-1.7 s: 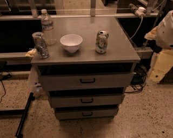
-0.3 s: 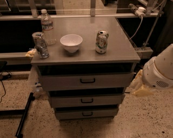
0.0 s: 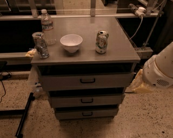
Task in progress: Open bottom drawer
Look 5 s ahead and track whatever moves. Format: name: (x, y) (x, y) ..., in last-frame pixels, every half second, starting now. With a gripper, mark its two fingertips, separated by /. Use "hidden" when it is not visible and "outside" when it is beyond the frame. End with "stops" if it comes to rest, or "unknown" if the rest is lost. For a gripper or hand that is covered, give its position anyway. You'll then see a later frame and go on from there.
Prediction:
white gripper with yellow fingers: (129, 87)/(132, 91) (127, 104)/(130, 108) (122, 122)/(124, 125) (115, 136)/(117, 137) (112, 137)/(114, 137) (112, 137)/(114, 137) (111, 137)/(113, 137) (108, 137)/(109, 137) (105, 133)/(106, 135) (102, 128)/(103, 130) (100, 123)/(100, 125)

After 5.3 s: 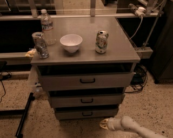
white gripper with yellow fingers: (100, 123)/(100, 125) (102, 123)/(102, 127) (105, 118)/(104, 129) (105, 114)/(104, 130) (105, 110)/(104, 130) (104, 107)/(104, 130) (104, 105)/(103, 128) (105, 105)/(104, 125) (104, 105)/(103, 126) (104, 106)/(104, 127) (104, 107)/(105, 128)

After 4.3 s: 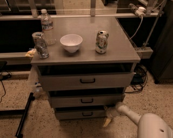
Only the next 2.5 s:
grey drawer with black handle: (87, 113) (87, 114) (87, 115) (87, 115) (87, 116) (87, 118)
white gripper with yellow fingers: (104, 106)/(103, 127) (104, 106)/(104, 128) (104, 107)/(105, 129) (104, 108)/(107, 130) (105, 110)/(108, 132) (106, 112)/(109, 135)

